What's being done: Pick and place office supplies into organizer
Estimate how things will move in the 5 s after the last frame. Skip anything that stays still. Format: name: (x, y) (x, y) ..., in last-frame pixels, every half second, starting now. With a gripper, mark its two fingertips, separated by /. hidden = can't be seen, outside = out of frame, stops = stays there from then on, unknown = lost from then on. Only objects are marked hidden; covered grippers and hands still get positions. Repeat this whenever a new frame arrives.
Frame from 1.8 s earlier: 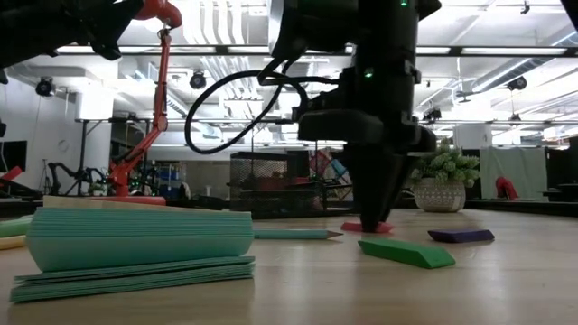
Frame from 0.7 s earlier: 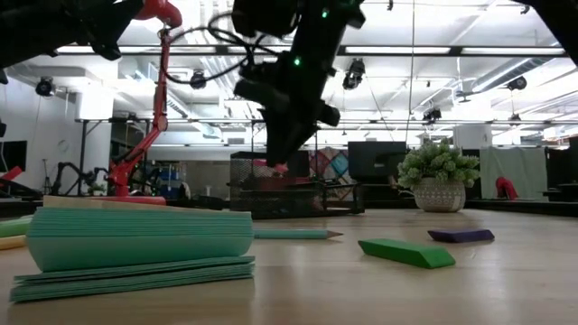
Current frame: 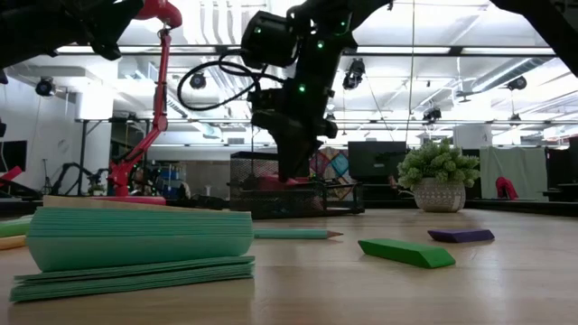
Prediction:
pink eraser: (282, 181) (288, 183) (284, 208) stops
purple eraser: (461, 236) (461, 236) (461, 236) (461, 236) (461, 236) (461, 236) (461, 236) (461, 236) (463, 236) (465, 236) (440, 227)
robot's right gripper: (283, 179)/(286, 178) (286, 182)/(289, 180) (285, 182)/(289, 180) (279, 161)/(285, 161) (356, 150)/(350, 149) (466, 173)/(432, 168) (479, 231)/(440, 218) (479, 245)/(437, 235) (473, 245)/(459, 242) (471, 244)/(460, 242) (435, 231)/(426, 230)

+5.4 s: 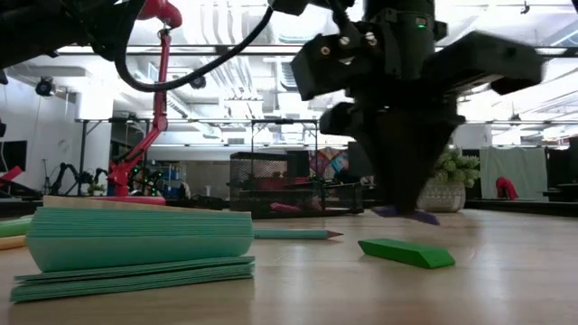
purple eraser: (406, 215) (321, 183) (272, 169) (276, 179) (277, 181) hidden hidden hidden hidden hidden hidden
robot's right gripper: (399, 210)/(392, 209) (292, 161)/(290, 159) (271, 164)/(270, 162) (273, 180)/(271, 178) (276, 181)/(272, 177) (274, 176)/(271, 171) (257, 108)/(267, 112) (284, 72)/(311, 89) (352, 136)/(396, 148) (374, 265)/(421, 255) (385, 265)/(418, 256)

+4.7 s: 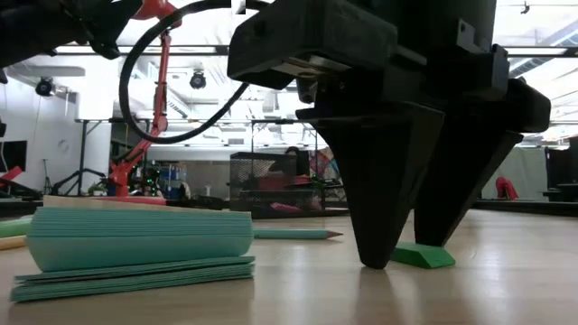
green eraser: (406, 253) (399, 255) (402, 253) (347, 212) (293, 172) (282, 174) (276, 176) (276, 180) (275, 186) hidden hidden
robot's right gripper: (374, 265)/(421, 255) (398, 264)/(419, 257) (412, 252)/(418, 249) (376, 185)/(381, 183) (296, 166)/(299, 165) (288, 171)/(289, 169) (281, 172)/(281, 171) (279, 173)/(278, 172) (281, 176)/(276, 171) (271, 164)/(268, 159) (215, 113)/(219, 114)

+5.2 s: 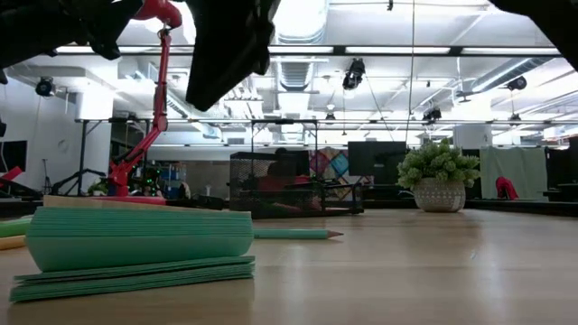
teal pencil: (228, 234) (228, 234) (228, 234) (228, 234) (227, 229) (225, 222) (222, 207) (218, 189) (217, 184) (231, 151) (227, 106)
robot's right gripper: (196, 100)/(202, 105) (188, 137)/(198, 140) (211, 211)/(217, 205) (228, 239)/(232, 233) (233, 242)/(234, 241) (227, 230)/(227, 229) (225, 204)/(225, 204) (223, 181)/(223, 181) (222, 178)/(223, 177) (229, 145)/(229, 145) (233, 103)/(233, 103)

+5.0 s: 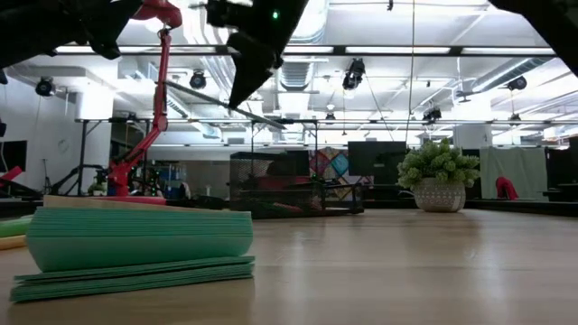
teal pencil: (227, 106) (224, 107) (222, 118) (221, 120) (215, 127) hidden hidden hidden hidden hidden hidden
robot's left gripper: (140, 3)/outside (140, 3)/outside (141, 5)/outside (142, 8)/outside (142, 9)/outside (142, 9)/outside (142, 8)/outside (144, 15)/(134, 2) (146, 22)/(136, 10) (158, 68)/(147, 63) (171, 99)/(162, 96)
robot's right gripper: (233, 103)/(233, 103) (227, 104)/(227, 104) (226, 116)/(227, 116) (226, 119)/(226, 119) (219, 125)/(219, 125) (226, 122)/(226, 122) (225, 102)/(225, 102) (275, 27)/(275, 27) (349, 55)/(349, 55) (382, 20)/(382, 20) (372, 22)/(372, 22)

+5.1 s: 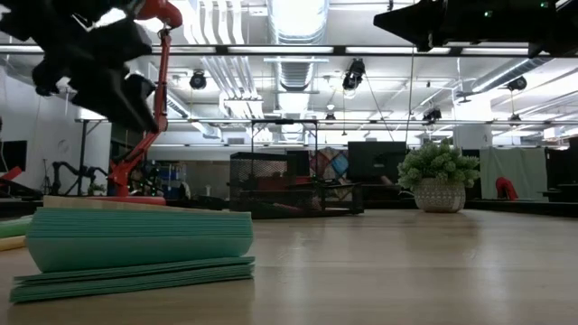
blue-gray pencil: hidden hidden hidden hidden hidden hidden hidden (216, 97) (260, 63) (278, 86) (282, 105)
robot's left gripper: (158, 122)/(147, 120) (132, 178)/(110, 179) (134, 207)/(109, 211) (135, 215)/(109, 220) (113, 231)/(110, 231) (122, 217)/(121, 218) (148, 181)/(147, 181) (212, 94)/(212, 94) (255, 62)/(255, 62) (272, 89)/(272, 89) (273, 122)/(273, 122)

